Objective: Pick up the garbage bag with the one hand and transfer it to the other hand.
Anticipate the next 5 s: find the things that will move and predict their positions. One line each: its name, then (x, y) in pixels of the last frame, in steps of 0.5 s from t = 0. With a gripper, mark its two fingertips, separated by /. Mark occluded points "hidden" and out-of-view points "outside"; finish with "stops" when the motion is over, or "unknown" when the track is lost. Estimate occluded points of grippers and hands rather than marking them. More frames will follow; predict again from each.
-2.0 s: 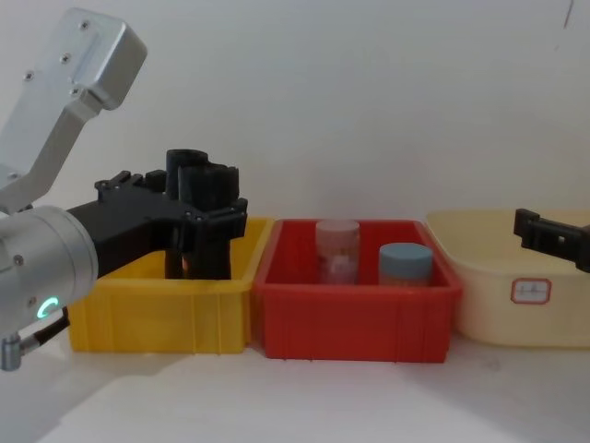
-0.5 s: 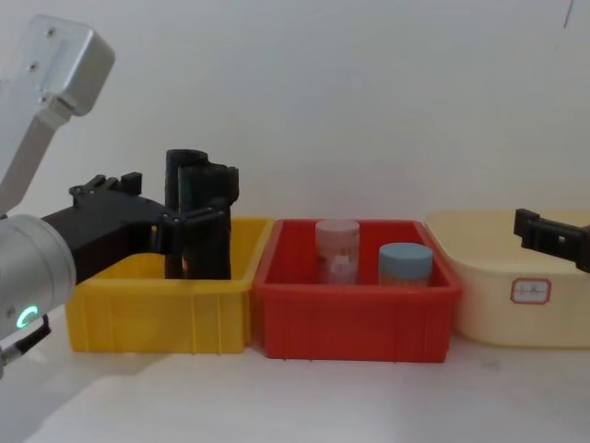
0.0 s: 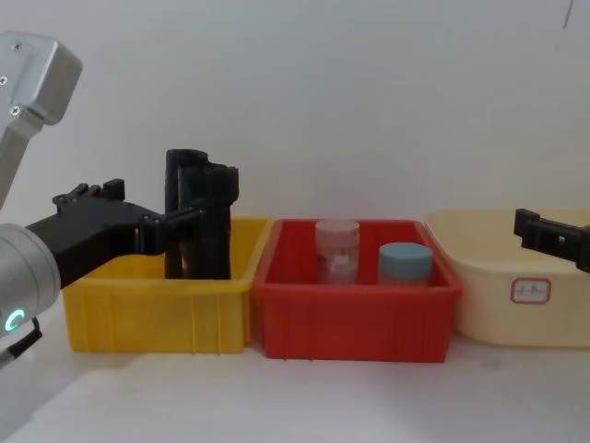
black garbage bag roll: (206, 249) (206, 249) (206, 249) (206, 249) (209, 242) (223, 195) (265, 133) (318, 128) (379, 135) (418, 133) (430, 132)
left gripper: (197, 221)/(117, 189) (207, 219)/(132, 190) (223, 211)/(152, 188) (236, 200)/(171, 187) (235, 190)/(185, 182) (252, 142)/(208, 137) (296, 77)/(255, 72) (347, 69)/(309, 63) (407, 74)/(371, 68) (449, 71)/(412, 66) (461, 68)/(424, 64)

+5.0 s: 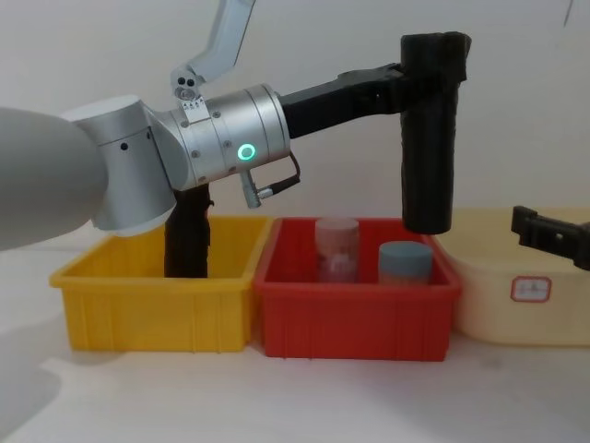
black garbage bag roll: (430, 132) (432, 132) (433, 132) (433, 132) (433, 132) (433, 132) (433, 132) (433, 132) (435, 132) (437, 131) (444, 128)
left gripper: (461, 68)/(424, 64) (464, 68)/(427, 63) (466, 67)/(429, 63) (466, 67)/(430, 63) (466, 67)/(430, 63) (466, 67)/(430, 63) (466, 67)/(430, 63) (466, 67)/(430, 63) (466, 67)/(430, 63) (467, 67)/(430, 63) (474, 69)/(419, 65)
right gripper: (518, 219)/(588, 205) (482, 201)/(560, 187) (450, 195)/(530, 180) (424, 208)/(501, 189) (406, 209)/(483, 188) (395, 200)/(471, 178) (383, 194)/(457, 174) (382, 191)/(453, 174) (406, 187)/(446, 177) (409, 186)/(449, 176) (415, 182)/(456, 173)

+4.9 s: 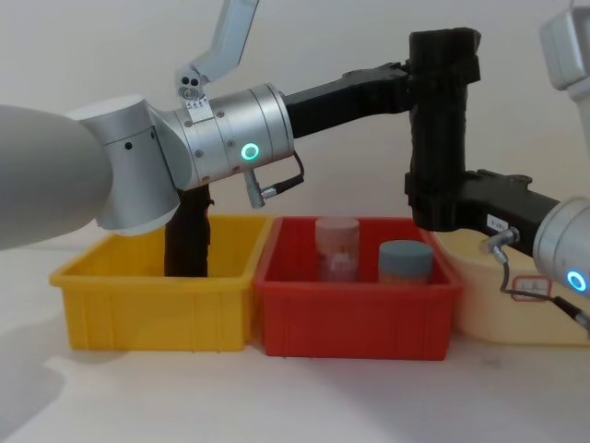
black garbage bag roll: (439, 129) (463, 124) (527, 113) (572, 203) (588, 238) stops
left gripper: (474, 69)/(419, 65) (475, 69)/(419, 65) (475, 69)/(419, 65) (475, 69)/(419, 65) (468, 67)/(412, 63) (426, 55)/(366, 49) (346, 30)/(281, 25) (265, 6)/(195, 0) outside outside outside
right gripper: (410, 184)/(451, 174) (434, 176)/(475, 168) (502, 166)/(543, 159) (558, 158)/(577, 150) (581, 143)/(588, 131) (562, 132)/(587, 119) (521, 126)/(572, 112) (481, 121)/(557, 105) (454, 162)/(524, 138) (426, 204)/(492, 171) (400, 233)/(461, 194)

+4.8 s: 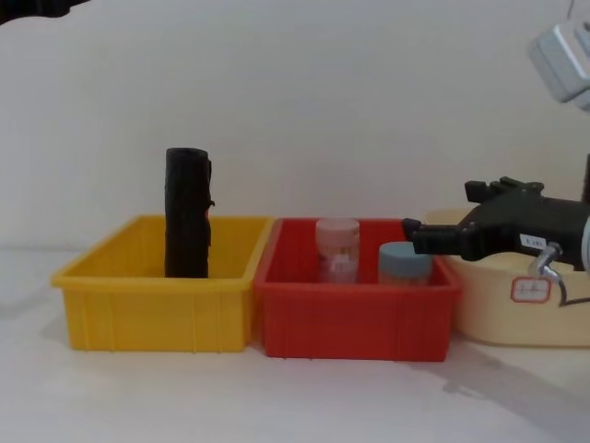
jar with blue lid: (405, 284) (405, 284) (405, 284) (405, 284) (405, 284) (405, 284) (405, 284) (406, 269) (408, 244) (410, 219) (448, 164)
right gripper: (409, 229)/(472, 191) (386, 238)/(444, 198) (371, 245)/(427, 202) (365, 249)/(420, 207) (365, 252)/(419, 213) (369, 257)/(423, 221) (376, 263)/(429, 229) (383, 248)/(430, 219) (389, 219)/(428, 198) (396, 190)/(427, 176) (439, 130)/(466, 124)

